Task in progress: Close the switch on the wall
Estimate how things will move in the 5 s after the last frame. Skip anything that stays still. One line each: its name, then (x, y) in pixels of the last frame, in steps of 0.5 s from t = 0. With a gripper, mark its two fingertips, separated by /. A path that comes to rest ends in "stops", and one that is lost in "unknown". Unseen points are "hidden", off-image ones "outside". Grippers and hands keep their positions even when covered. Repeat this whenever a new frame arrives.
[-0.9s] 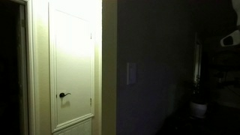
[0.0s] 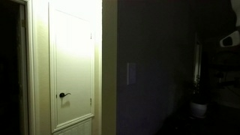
black two-finger gripper: outside outside (200, 121)/(205, 110) (175, 116)/(183, 107) (170, 115)/(180, 106) (157, 111)/(170, 104) (148, 101)/(159, 97) (145, 87)/(150, 86) (141, 77)/(142, 76) (137, 73)/(139, 71) (135, 70)/(136, 68)

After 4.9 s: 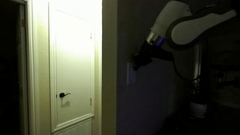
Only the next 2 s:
black two-finger gripper: (135, 70)/(136, 68) (134, 71)/(136, 69) (135, 74)/(138, 72) (146, 89)/(154, 88) (160, 110)/(171, 103)

